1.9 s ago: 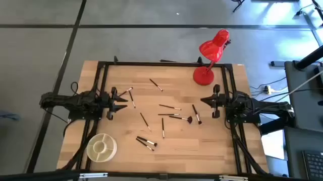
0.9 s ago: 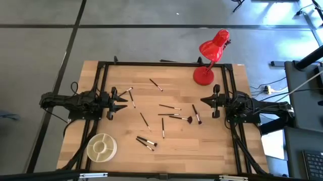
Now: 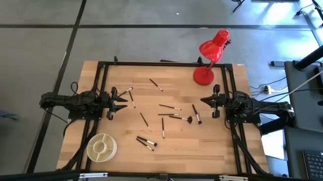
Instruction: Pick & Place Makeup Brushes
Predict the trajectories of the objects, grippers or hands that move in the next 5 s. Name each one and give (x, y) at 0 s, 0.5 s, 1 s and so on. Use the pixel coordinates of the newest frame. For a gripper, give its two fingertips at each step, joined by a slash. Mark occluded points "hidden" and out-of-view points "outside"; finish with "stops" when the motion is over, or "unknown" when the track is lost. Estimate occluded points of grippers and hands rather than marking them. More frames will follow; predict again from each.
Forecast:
thin black makeup brush: (125, 93) (125, 93) (125, 93) (125, 93) (125, 93) (125, 93) (125, 89) (125, 86) (122, 101) (116, 123) (106, 140)
robot's left gripper: (128, 102)/(128, 106) (126, 90)/(127, 95) (120, 80)/(123, 83) (128, 84)/(131, 87) (130, 82)/(133, 84) (131, 86)/(134, 88) (130, 88)/(132, 90) (131, 79)/(131, 79) (128, 90)/(128, 90) (124, 119)/(124, 119) (115, 135)/(115, 135)
robot's right gripper: (201, 101)/(201, 100) (204, 97)/(204, 96) (200, 94)/(200, 93) (198, 90)/(198, 90) (201, 84)/(201, 84) (201, 84)/(201, 84) (201, 84)/(201, 84) (201, 84)/(201, 84) (199, 86)/(199, 86) (196, 89)/(196, 89) (195, 92)/(196, 91)

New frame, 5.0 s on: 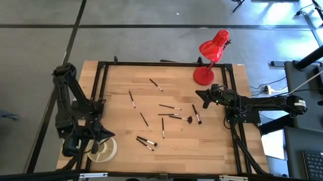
thin black makeup brush: (106, 140) (104, 144) (103, 146) stops
robot's left gripper: (115, 135)/(115, 135) (112, 141)/(112, 141) (111, 141)/(111, 142) (114, 118)/(116, 121) (130, 92)/(132, 95) (160, 85)/(160, 89) (164, 90)/(164, 93) (162, 88)/(161, 91) (162, 89)/(161, 92) (162, 89)/(162, 91) (161, 88)/(161, 89)
robot's right gripper: (195, 92)/(196, 91) (196, 91)/(196, 91) (196, 90)/(196, 90) (194, 93)/(194, 92) (187, 94)/(187, 93) (186, 97)/(186, 96) (188, 98)/(189, 98) stops

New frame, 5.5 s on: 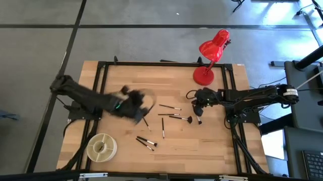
thin black makeup brush: hidden hidden (106, 140) (105, 141) (103, 143) (102, 145) (101, 147) stops
robot's left gripper: (144, 95)/(144, 95) (120, 120)/(120, 120) (113, 134)/(113, 134) (113, 136)/(113, 136) (112, 136)/(112, 138) (115, 122)/(116, 125) (132, 108)/(131, 111) (135, 102)/(132, 106) (134, 106)/(132, 108) (131, 102)/(131, 102) (114, 116)/(114, 116)
robot's right gripper: (192, 103)/(192, 103) (188, 105)/(188, 104) (187, 104)/(188, 103) (187, 104)/(188, 103) (187, 104)/(187, 103) (185, 102)/(185, 102) (185, 102)/(185, 102) (187, 104)/(187, 103) (189, 105)/(189, 104) stops

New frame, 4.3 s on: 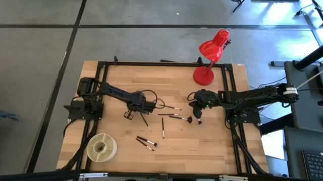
robot's left gripper: (133, 105)/(133, 105) (124, 110)/(124, 110) (108, 121)/(108, 121) (109, 126)/(109, 127) (105, 136)/(105, 136) (110, 128)/(112, 132) (145, 103)/(147, 107) (176, 107)/(176, 111) (162, 116)/(163, 119) (151, 130)/(150, 132) (151, 127)/(151, 128)
robot's right gripper: (189, 105)/(189, 104) (189, 105)/(189, 105) (189, 105)/(189, 105) (189, 104)/(190, 104) (190, 104)/(190, 104) (188, 103)/(188, 103) (187, 102)/(187, 101) (198, 103)/(199, 103) stops

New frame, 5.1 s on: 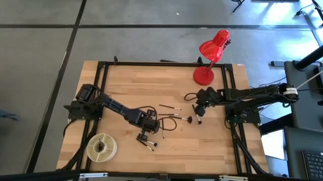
robot's left gripper: (151, 127)/(151, 127) (154, 124)/(153, 127) (154, 125)/(153, 128) (154, 124)/(154, 124) (140, 117)/(140, 117) (118, 128)/(118, 128) (113, 133)/(113, 133) (113, 135)/(113, 135) (112, 134)/(113, 136) (128, 120)/(130, 125) (156, 134)/(156, 138)

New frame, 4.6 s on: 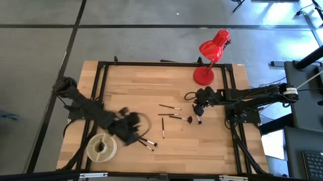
thick black makeup brush: (147, 141) hidden hidden hidden hidden hidden (117, 139) (111, 143) (110, 143) (109, 144) (108, 145)
robot's left gripper: (139, 121)/(141, 125) (157, 136)/(156, 141) (157, 142)/(155, 148) (157, 142)/(157, 147) (159, 143)/(159, 143) (142, 131)/(142, 132) (120, 141)/(120, 141) (115, 141)/(115, 141) (114, 142)/(114, 142) (113, 142)/(113, 143) (113, 144)/(113, 145)

